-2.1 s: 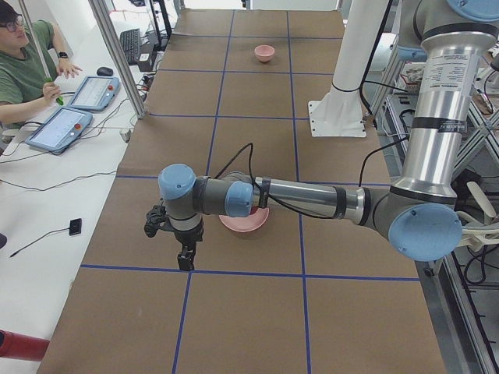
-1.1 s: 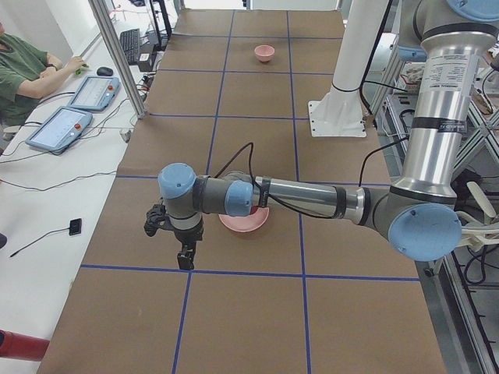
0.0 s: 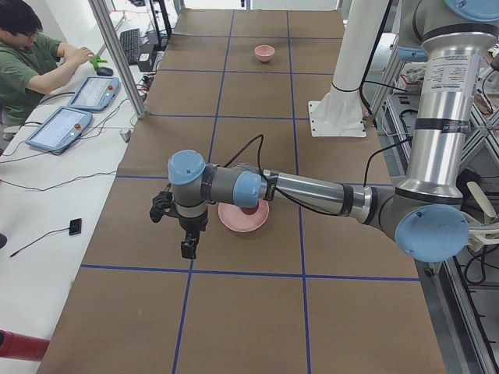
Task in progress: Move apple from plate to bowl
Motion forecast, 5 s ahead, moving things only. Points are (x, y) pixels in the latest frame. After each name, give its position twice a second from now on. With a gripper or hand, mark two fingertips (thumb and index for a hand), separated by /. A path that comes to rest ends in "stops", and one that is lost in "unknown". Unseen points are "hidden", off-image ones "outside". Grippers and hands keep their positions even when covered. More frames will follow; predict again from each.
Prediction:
small pink bowl: (264, 53) (264, 53) (264, 53) (264, 53) (264, 53) (266, 53) (268, 53) (260, 49) (253, 45) (247, 42) (242, 41)
hand on the left: (87, 50)/(94, 55) (64, 60)/(69, 65) (49, 66)/(53, 72) (50, 67)/(54, 72) (50, 68)/(54, 73) (49, 70)/(53, 75) (49, 72)/(53, 77) (51, 68)/(57, 73) (54, 65)/(62, 70) stops
hand on the right: (83, 55)/(90, 58) (63, 72)/(64, 79) (49, 83)/(47, 93) stops
robot's left gripper: (192, 257)/(202, 232) (191, 235)/(202, 213) (197, 231)/(206, 210) (199, 226)/(206, 205) (215, 212)/(219, 191) (218, 210)/(222, 190) (223, 208)/(227, 188) (230, 206)/(234, 187) (235, 206)/(239, 188) (238, 208)/(243, 190) (240, 212)/(244, 194)
robot's right gripper: (243, 6)/outside (244, 18)/(246, 14) (255, 29)/(255, 26) (265, 43)/(263, 39) (267, 48)/(264, 43) (268, 50)/(266, 48) (267, 50)/(267, 50) (261, 46)/(260, 46) (253, 43)/(253, 42) (249, 40)/(249, 40) (245, 39)/(245, 39)

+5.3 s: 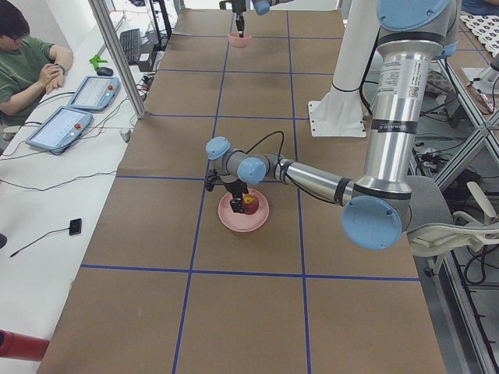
red apple: (249, 204) (250, 204) (252, 204) (248, 194) (240, 176) (232, 159) (227, 142) (226, 128) (226, 121) (226, 115) (226, 110)
small pink bowl: (239, 40) (238, 39) (237, 39) (236, 49) (235, 68) (234, 87) (232, 101) (228, 110) stops
robot's left gripper: (242, 212)/(246, 194) (246, 213)/(250, 195) (249, 214)/(252, 198) (254, 208)/(256, 192) (244, 194)/(245, 177) (233, 171)/(234, 155) (227, 148)/(227, 132) (227, 134)/(225, 118) (227, 134)/(225, 118) (228, 131)/(225, 115) (226, 114)/(223, 101)
robot's right gripper: (242, 39)/(242, 39) (239, 38)/(239, 38) (239, 38)/(239, 38) (238, 38)/(238, 38) (238, 56)/(238, 56) (239, 83)/(239, 83) (233, 100)/(233, 100) (230, 106)/(230, 106) (228, 106)/(229, 102) (222, 92)/(225, 86) (217, 68)/(220, 63)

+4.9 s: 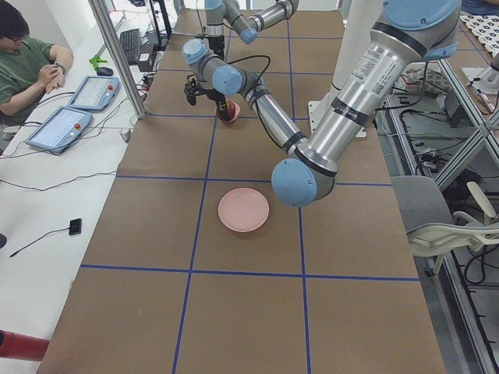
red apple: (226, 111) (226, 106) (225, 101) (227, 103) (228, 106) (228, 108) (228, 110) hidden hidden hidden (228, 110)
robot's left gripper: (228, 118)/(225, 104) (219, 107)/(216, 94) (227, 106)/(224, 94) (231, 109)/(229, 99) (229, 113)/(227, 102) (229, 114)/(227, 102) (225, 113)/(224, 99) (212, 121)/(215, 107) (195, 169)/(203, 152) (198, 224)/(208, 203) (207, 252)/(217, 229)
robot's right gripper: (218, 74)/(221, 69) (217, 55)/(219, 49) (217, 46)/(219, 40) (217, 44)/(220, 38) (217, 44)/(220, 37) (217, 42)/(219, 36) (215, 39)/(218, 33) (218, 38)/(221, 32) (222, 29)/(224, 22) (230, 13)/(232, 6) (239, 3)/outside

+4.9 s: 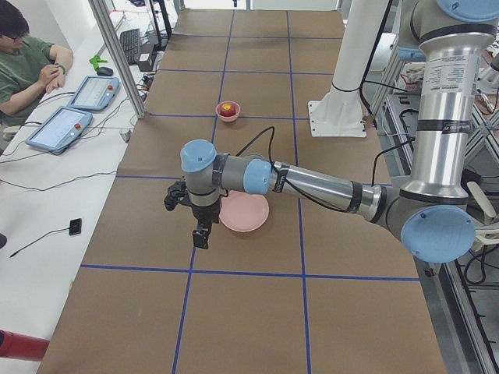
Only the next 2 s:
robot's left gripper: (205, 247)/(215, 224) (210, 269)/(218, 243) (221, 276)/(225, 247) (219, 276)/(224, 247) (216, 274)/(222, 246)
robot's right gripper: (236, 6)/outside outside outside stops

